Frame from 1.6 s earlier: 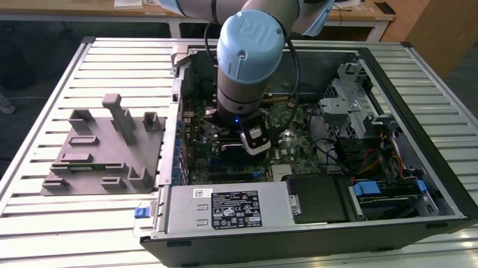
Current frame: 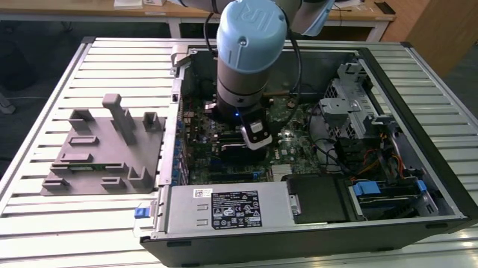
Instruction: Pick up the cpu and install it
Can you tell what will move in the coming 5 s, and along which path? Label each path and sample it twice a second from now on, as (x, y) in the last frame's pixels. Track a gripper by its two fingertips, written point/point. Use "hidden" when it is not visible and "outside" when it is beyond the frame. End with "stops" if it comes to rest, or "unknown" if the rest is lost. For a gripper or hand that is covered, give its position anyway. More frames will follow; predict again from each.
gripper: (232, 129)/(232, 129) (233, 126)/(232, 126) (233, 122)/(232, 122) (233, 122)/(233, 122) (233, 123)/(233, 123) (237, 125)/(236, 124) (239, 125)/(239, 125) (240, 123)/(239, 123) stops

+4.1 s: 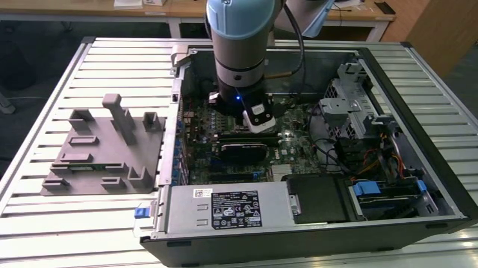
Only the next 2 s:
gripper: (240, 124)/(240, 124) (241, 123)/(240, 123) (242, 122)/(242, 122) (247, 122)/(246, 122) (251, 121)/(250, 121)

